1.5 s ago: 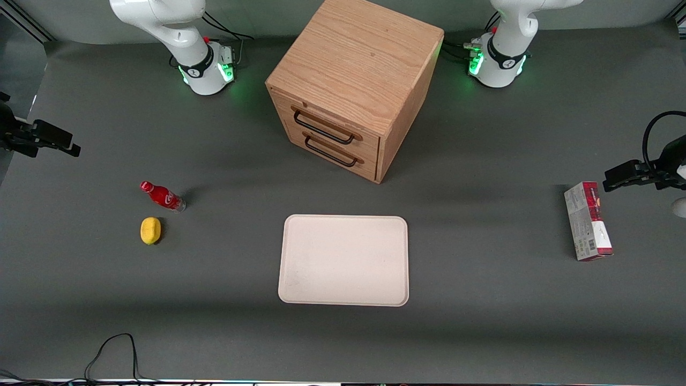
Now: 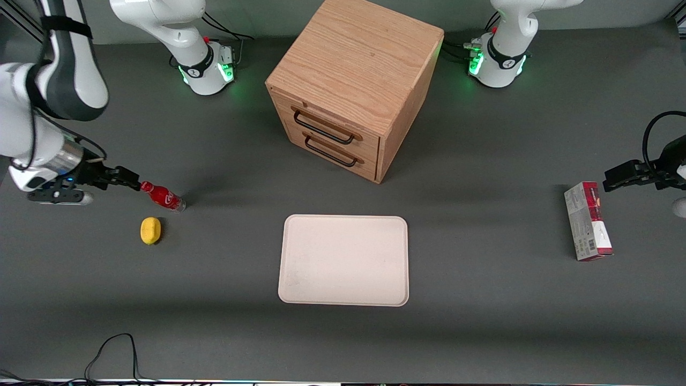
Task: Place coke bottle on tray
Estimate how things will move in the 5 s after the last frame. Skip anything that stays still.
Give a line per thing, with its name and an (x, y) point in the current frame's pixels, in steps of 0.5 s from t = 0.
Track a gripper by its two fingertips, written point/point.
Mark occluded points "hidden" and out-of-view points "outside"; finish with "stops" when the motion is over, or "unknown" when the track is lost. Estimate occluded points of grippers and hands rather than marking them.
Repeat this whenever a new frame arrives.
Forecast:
red coke bottle: (164, 196) (164, 196) (164, 196) (165, 197) (161, 198) (154, 198) (148, 198) (183, 196) (239, 214) (270, 243) (287, 265)
gripper: (107, 187)/(138, 188) (131, 187)/(159, 187) (140, 187)/(163, 187) (148, 188)/(157, 189) (140, 191)/(149, 192) (113, 191)/(124, 192) (110, 186)/(123, 188) (157, 181)/(170, 183) (219, 199)/(232, 201) (252, 232)/(264, 233) (277, 255)/(287, 257)

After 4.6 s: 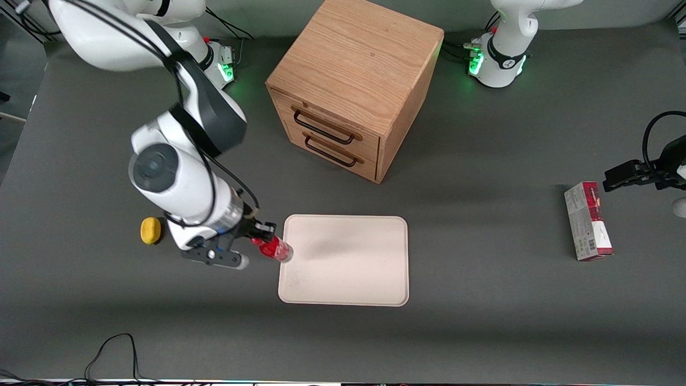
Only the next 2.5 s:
red coke bottle: (274, 248) (287, 266) (288, 272) stops
gripper: (257, 237)/(268, 239) (276, 257)/(287, 259) (269, 263)/(289, 267) (256, 263)/(288, 268) (178, 239)/(215, 236) (82, 187)/(121, 185)

